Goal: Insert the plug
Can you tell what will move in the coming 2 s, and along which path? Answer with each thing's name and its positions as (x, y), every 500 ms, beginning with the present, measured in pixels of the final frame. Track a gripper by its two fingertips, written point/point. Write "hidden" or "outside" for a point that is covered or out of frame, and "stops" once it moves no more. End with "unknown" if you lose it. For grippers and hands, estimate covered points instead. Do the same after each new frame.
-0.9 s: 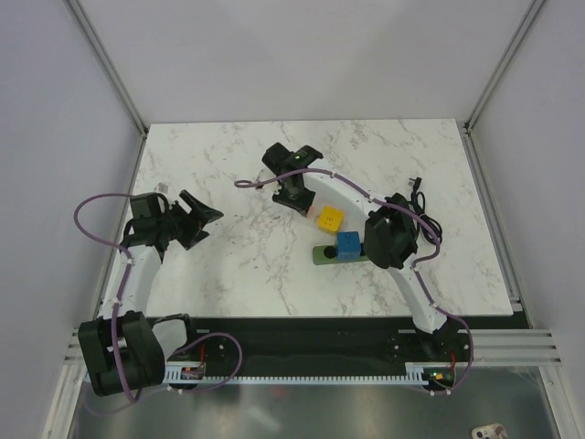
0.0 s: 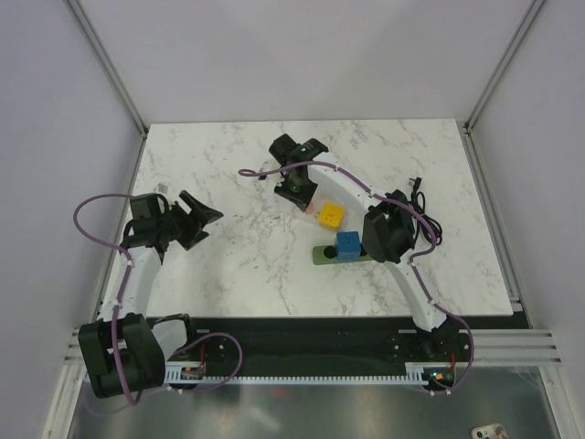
yellow cube adapter: (331, 216) (322, 199) (316, 190) stops
pink and white plug: (308, 208) (300, 191) hidden (292, 181) (292, 181)
robot's left gripper: (207, 233)/(221, 214) (207, 233)/(221, 214) (208, 232)/(223, 213) (219, 216)/(235, 205) (244, 211)/(261, 219)
robot's right gripper: (305, 209)/(308, 203) (298, 192)/(301, 185) (290, 193)/(303, 170) (296, 170)/(320, 150) (330, 216)/(360, 210)

